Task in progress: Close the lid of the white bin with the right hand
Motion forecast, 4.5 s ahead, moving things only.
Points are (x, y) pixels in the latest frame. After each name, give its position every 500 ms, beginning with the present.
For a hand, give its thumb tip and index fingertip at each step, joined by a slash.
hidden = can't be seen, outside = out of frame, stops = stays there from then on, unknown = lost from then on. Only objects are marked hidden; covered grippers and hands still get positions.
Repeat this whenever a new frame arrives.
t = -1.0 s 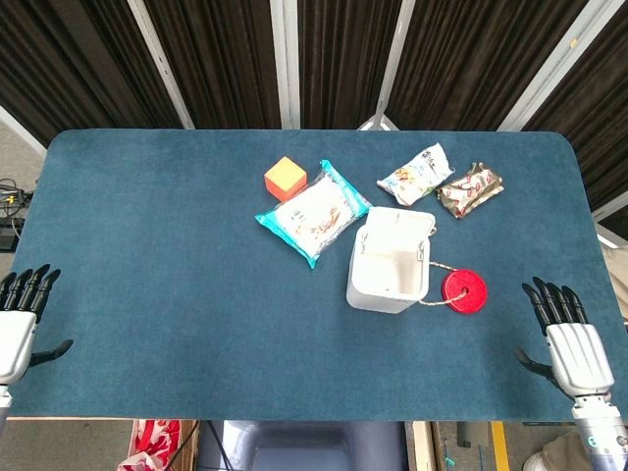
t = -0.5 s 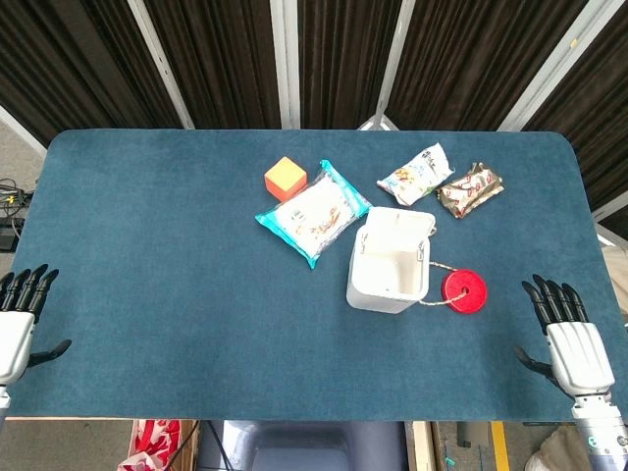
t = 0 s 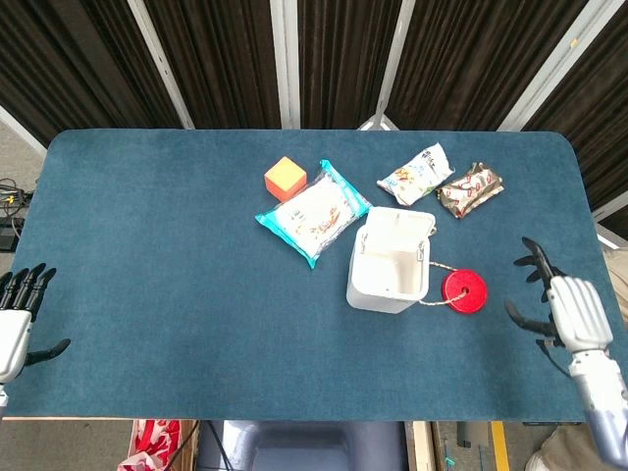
white bin lid: (397, 230) (397, 230) (397, 230) (397, 232) (393, 244) (391, 253) (391, 259) stops
right robot hand: (507, 303)/(523, 238) (499, 245)/(496, 195) (467, 231)/(454, 196) (438, 241)/(422, 211) (418, 267)/(399, 239) (412, 287)/(392, 261) (411, 301)/(389, 277) (408, 306)/(386, 282) (423, 295)/(404, 266) (446, 279)/(431, 240)

